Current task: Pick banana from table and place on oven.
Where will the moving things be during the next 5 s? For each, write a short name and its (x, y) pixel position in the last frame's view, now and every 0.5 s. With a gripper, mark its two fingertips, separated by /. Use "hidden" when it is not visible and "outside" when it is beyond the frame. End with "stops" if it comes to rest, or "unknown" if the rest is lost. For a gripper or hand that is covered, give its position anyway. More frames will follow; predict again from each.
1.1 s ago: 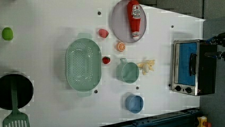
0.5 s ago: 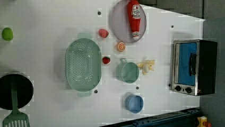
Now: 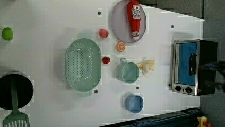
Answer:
peeled plush banana: (146, 67) (146, 67) (146, 67) (146, 68) (148, 67) (160, 70) (186, 69) (216, 64) (221, 68) (219, 73) (214, 74)
black two-finger gripper: (199, 67)/(205, 82) (160, 67)/(168, 80) (151, 64)/(159, 76) (145, 64)/(152, 73) (145, 63)/(150, 69) (159, 65)/(164, 71) (186, 63)/(191, 69) (216, 58)/(219, 65) (221, 62)/(224, 69) (218, 68)/(224, 75) (214, 67)/(219, 75)

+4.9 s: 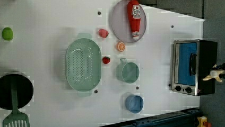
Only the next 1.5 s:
black two-finger gripper: (213, 68)/(219, 75) (215, 64)/(221, 75) (221, 61)/(224, 75) (216, 55)/(222, 71)

